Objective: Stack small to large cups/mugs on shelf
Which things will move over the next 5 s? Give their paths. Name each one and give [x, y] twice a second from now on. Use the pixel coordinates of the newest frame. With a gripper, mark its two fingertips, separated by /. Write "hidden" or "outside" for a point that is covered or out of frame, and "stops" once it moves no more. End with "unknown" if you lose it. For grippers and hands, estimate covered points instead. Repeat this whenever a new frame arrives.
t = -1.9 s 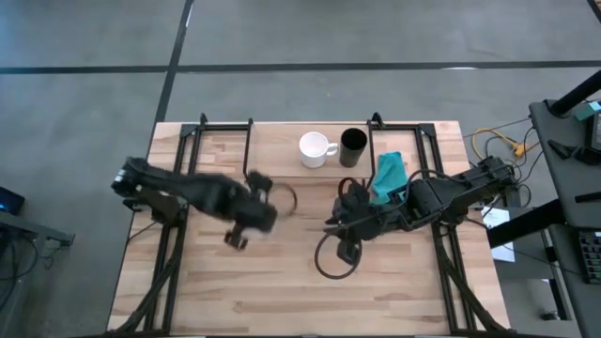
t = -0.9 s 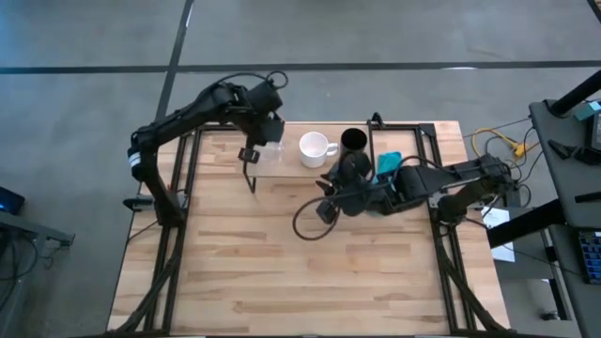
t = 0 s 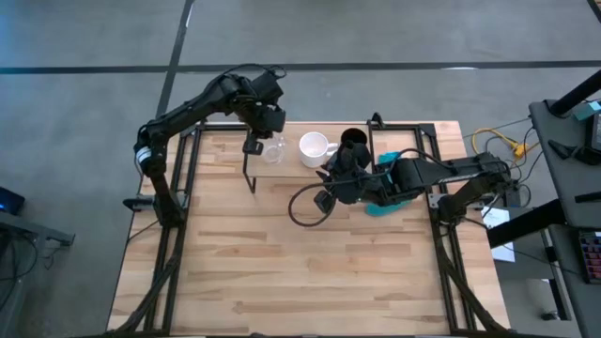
robot's left gripper: [272, 137]/[272, 137] [273, 140]/[273, 140] [275, 142]/[275, 142] [277, 139]/[277, 139] [280, 136]/[279, 138] [283, 138]/[282, 141] [264, 138]/[265, 141] [252, 135]/[253, 137] [238, 136]/[238, 139] [233, 151]/[233, 153] [226, 164]/[225, 166]
robot's right gripper: [317, 171]/[321, 167] [317, 171]/[321, 167] [317, 171]/[321, 167] [317, 171]/[321, 167] [317, 171]/[321, 167] [318, 171]/[321, 167] [338, 157]/[341, 153] [361, 158]/[363, 154] [387, 156]/[390, 151] [395, 169]/[397, 165] [404, 187]/[403, 182]

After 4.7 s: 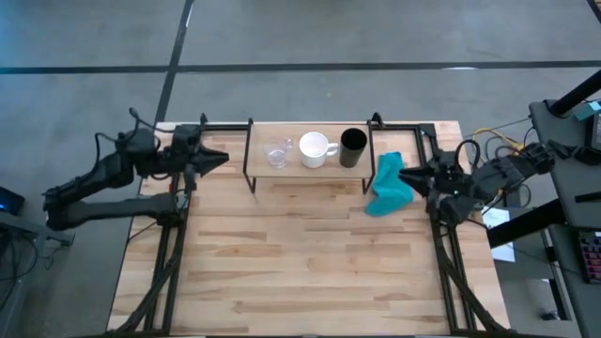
robot's left gripper: [229, 154]/[229, 156] [227, 171]/[226, 173] [230, 180]/[229, 182] [235, 183]/[234, 185] [239, 185]/[239, 187] stops
robot's right gripper: [397, 175]/[398, 171] [405, 192]/[404, 187] [399, 199]/[398, 194] [387, 208]/[385, 204] stops

